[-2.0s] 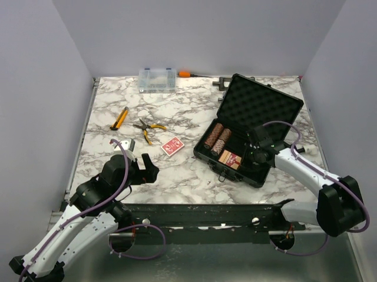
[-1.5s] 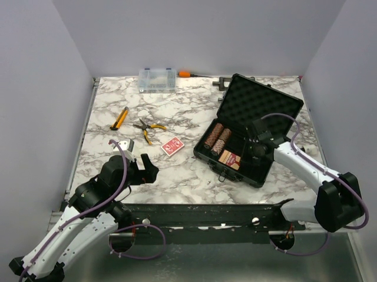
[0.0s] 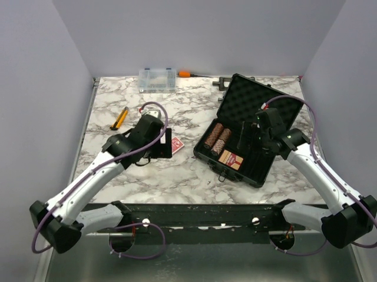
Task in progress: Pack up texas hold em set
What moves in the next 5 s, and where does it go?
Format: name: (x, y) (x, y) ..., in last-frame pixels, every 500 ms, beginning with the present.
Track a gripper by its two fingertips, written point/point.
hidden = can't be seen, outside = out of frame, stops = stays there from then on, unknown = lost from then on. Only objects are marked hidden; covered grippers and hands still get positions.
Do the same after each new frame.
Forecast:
red playing card deck: (173, 146) (173, 146) (173, 146) (173, 146) (173, 146) (173, 147) (172, 149) (183, 148) (201, 145) (225, 150) (237, 158)
robot's left gripper: (147, 151)/(170, 151) (156, 142)/(172, 151) (166, 137)/(178, 147) (166, 139)/(177, 148) (168, 141)/(178, 150) (168, 143)/(178, 151) (169, 145)/(178, 152) (169, 146)/(180, 152) (194, 143)/(206, 145) (224, 152)/(236, 148) (232, 159)/(244, 152)
robot's right gripper: (239, 145)/(260, 149) (242, 141)/(262, 146) (237, 145)/(256, 148) (235, 147)/(254, 150) (234, 146)/(254, 149) (234, 146)/(253, 149) (234, 148)/(254, 151) (234, 147)/(253, 151) (235, 146)/(253, 152) (248, 142)/(266, 152) (253, 147)/(271, 157)

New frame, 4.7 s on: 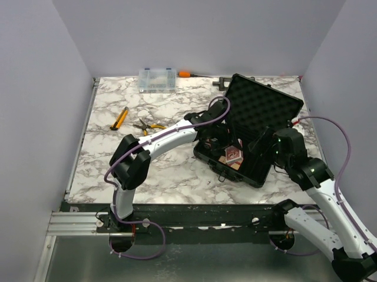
red playing card deck: (234, 153) (239, 163) (244, 163) (249, 162) (249, 162) (249, 162) (249, 162) (249, 162) (249, 162) (249, 162) (245, 152)
robot's left gripper: (229, 155)/(241, 149) (235, 165)/(246, 158) (233, 167)/(251, 157) (226, 156)/(246, 148) (165, 155)/(186, 152) (132, 157)/(154, 156) (131, 161)/(153, 160) stops
robot's right gripper: (251, 144)/(269, 154) (255, 150)/(274, 160) (257, 152)/(275, 163) (252, 149)/(272, 158) (245, 144)/(265, 154) (242, 151)/(260, 163) (240, 159)/(260, 166) (242, 158)/(256, 162) (240, 159)/(257, 162) (241, 160)/(255, 162) (238, 147)/(252, 151)

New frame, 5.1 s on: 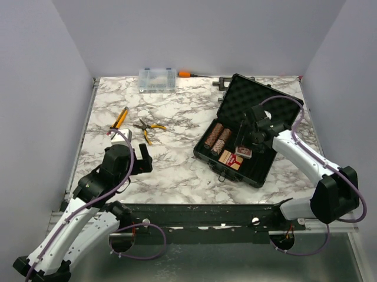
red playing card deck: (244, 150) (239, 144) (240, 147) (241, 150) (238, 144) (239, 143) stops
robot's left gripper: (129, 160)/(150, 158) (122, 163)/(142, 159) (123, 161)/(142, 158) (128, 159)/(147, 159) stops
robot's right gripper: (238, 145)/(252, 149) (235, 137)/(246, 145) (229, 132)/(242, 129) (236, 153)/(245, 144) (235, 146)/(242, 135) (237, 147)/(244, 136) (237, 147)/(245, 136) (232, 146)/(242, 132) (235, 127)/(246, 122) (241, 129)/(241, 129) (245, 135)/(245, 135)

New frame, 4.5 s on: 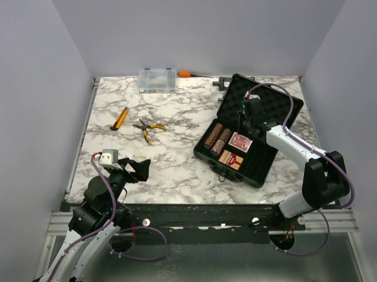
robot's right gripper: (241, 129)/(241, 129) (245, 135)/(245, 135) (246, 135)/(246, 135) (246, 133)/(246, 133) (246, 135)/(246, 135) (246, 135)/(246, 135) (244, 137)/(244, 137) (242, 139)/(242, 139) (241, 138)/(244, 139) (239, 138)/(244, 140) (234, 141)/(238, 142)

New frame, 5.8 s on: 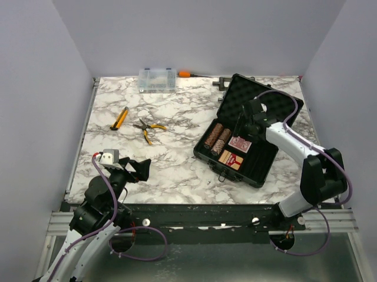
red playing card deck: (240, 143) (240, 143) (240, 143) (240, 143) (240, 143) (242, 143) (247, 142) (244, 143) (233, 148) (222, 151) (220, 151)
black poker case: (247, 132) (247, 132) (247, 132) (247, 132) (247, 132) (250, 131) (259, 131) (257, 132) (245, 136) (233, 139) (232, 140)
red and yellow card box: (231, 159) (231, 159) (231, 159) (231, 159) (231, 159) (232, 158) (233, 156) (230, 157) (217, 161) (205, 164) (204, 164)
red-brown poker chip row: (214, 136) (214, 136) (214, 136) (214, 136) (214, 136) (216, 134) (223, 130) (221, 130) (210, 133) (198, 136) (197, 136)
brown and white poker chip row: (221, 142) (221, 142) (221, 142) (221, 142) (221, 142) (223, 141) (229, 137) (227, 138) (215, 141) (204, 144) (202, 145)
robot's left gripper: (129, 157)/(149, 158) (134, 157)/(154, 158) (166, 150)/(178, 151) (191, 145)/(202, 144) (192, 157)/(204, 152) (201, 155)/(204, 154) (207, 145)/(207, 145) (203, 146)/(204, 146) (186, 149)/(187, 148) (174, 153)/(176, 151) (162, 155)/(174, 150)
robot's right gripper: (235, 135)/(246, 139) (243, 121)/(263, 127) (251, 122)/(272, 127) (251, 120)/(273, 126) (251, 122)/(273, 128) (251, 124)/(272, 130) (251, 125)/(273, 130) (250, 123)/(272, 128) (250, 123)/(272, 129) (249, 97)/(271, 102) (258, 80)/(279, 87)

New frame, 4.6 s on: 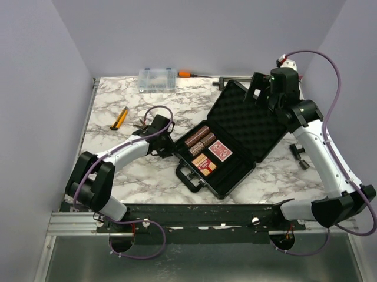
black poker case: (232, 140) (232, 140) (232, 140) (231, 140) (230, 140) (228, 140) (225, 141) (220, 147) (214, 155) stops
robot's left gripper: (172, 153)/(176, 151) (162, 154)/(174, 148) (157, 156)/(170, 153) (158, 167)/(169, 166) (160, 170)/(170, 170) (161, 172)/(170, 171) (162, 173)/(170, 172) (162, 176)/(170, 174) (163, 178)/(170, 175) (161, 184)/(167, 181) (163, 186)/(167, 184)
robot's right gripper: (248, 93)/(270, 98) (263, 79)/(283, 87) (272, 92)/(281, 98) (268, 109)/(269, 110) (262, 111)/(263, 112) (258, 113)/(259, 114) (251, 116)/(252, 117) (244, 119)/(244, 120) (237, 135)/(238, 135) (222, 136)/(227, 139) (200, 150)/(205, 151)

